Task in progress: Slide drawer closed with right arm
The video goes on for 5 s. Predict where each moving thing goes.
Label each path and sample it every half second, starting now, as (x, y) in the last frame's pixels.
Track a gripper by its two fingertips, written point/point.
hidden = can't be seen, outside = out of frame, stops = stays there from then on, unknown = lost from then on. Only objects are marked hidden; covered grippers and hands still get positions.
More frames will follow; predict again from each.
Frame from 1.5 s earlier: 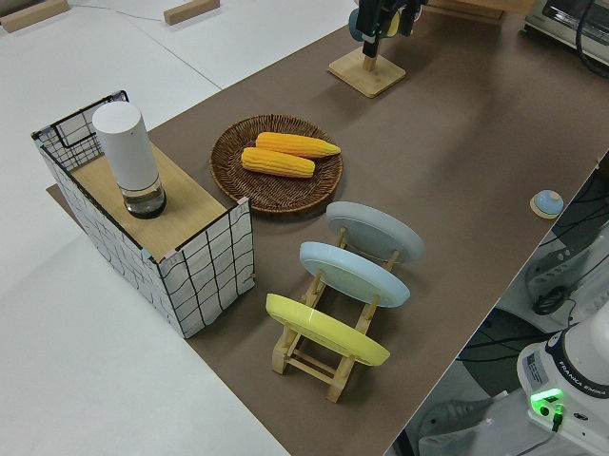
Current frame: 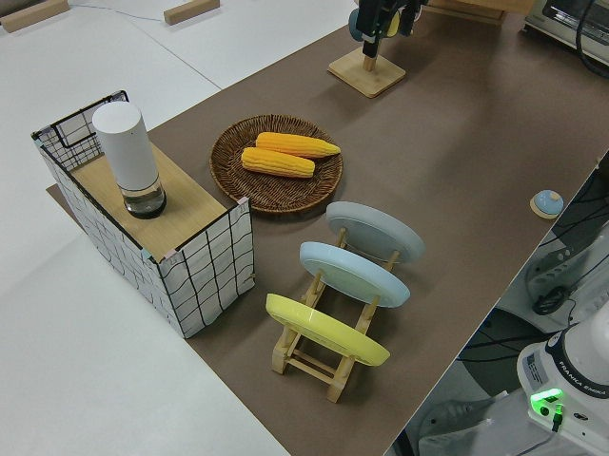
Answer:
wooden drawer: (483, 3) (483, 3) (483, 3) (483, 3) (483, 3) (483, 3) (483, 3) (483, 3) (478, 3) (470, 4) (466, 4)
robot gripper: outside outside outside outside outside (497, 2)/(501, 2) (488, 4)/(492, 4) (479, 7)/(483, 7) outside outside outside

